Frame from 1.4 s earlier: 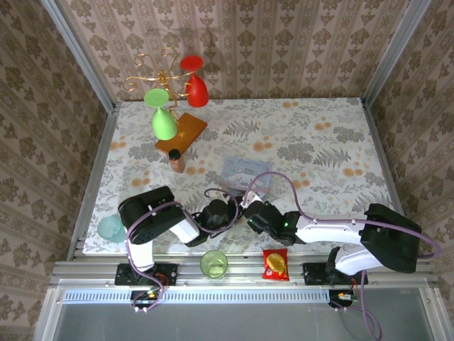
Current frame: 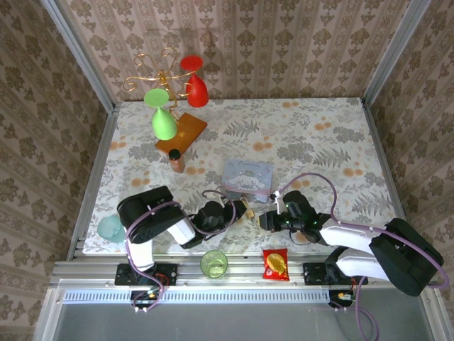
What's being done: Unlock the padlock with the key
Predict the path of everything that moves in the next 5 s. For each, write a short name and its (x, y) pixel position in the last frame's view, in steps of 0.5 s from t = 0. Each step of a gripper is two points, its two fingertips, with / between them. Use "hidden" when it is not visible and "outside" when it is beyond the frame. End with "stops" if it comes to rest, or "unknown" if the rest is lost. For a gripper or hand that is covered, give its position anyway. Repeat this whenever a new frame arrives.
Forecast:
brass padlock: (248, 210) (249, 209) (251, 209) (249, 208) (246, 207) (247, 207) (246, 208) (251, 206) (262, 199) hidden hidden
robot's left gripper: (246, 205)/(247, 204) (244, 205)/(245, 204) (243, 204)/(243, 204) (242, 205)/(243, 204) (239, 200)/(240, 200) (220, 185)/(221, 185) (253, 167)/(253, 167) (250, 180)/(250, 180) (248, 181)/(248, 181) (242, 177)/(242, 177) (232, 170)/(236, 173)
robot's right gripper: (258, 219)/(263, 218) (247, 201)/(253, 200) (251, 204)/(255, 203) (253, 205)/(257, 204) (246, 203)/(252, 201) (248, 202)/(249, 202) (252, 205)/(253, 206) (250, 201)/(250, 201) (265, 193)/(265, 194) (289, 184)/(290, 184) (296, 201)/(297, 201)

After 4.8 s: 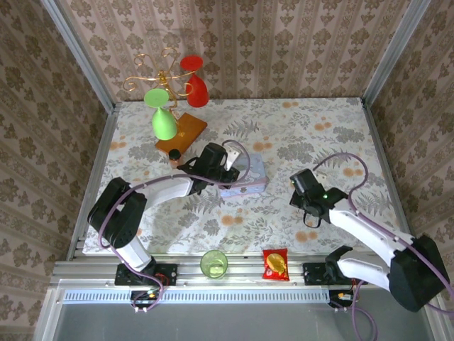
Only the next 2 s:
robot's left gripper: (235, 172)/(237, 173) (227, 166)/(232, 168) (181, 165)/(206, 172) (131, 174)/(158, 172) (132, 165)/(157, 163)
robot's right gripper: (302, 197)/(303, 197) (282, 198)/(282, 198) (278, 179)/(301, 183) (316, 174)/(341, 177) (308, 161)/(333, 163)

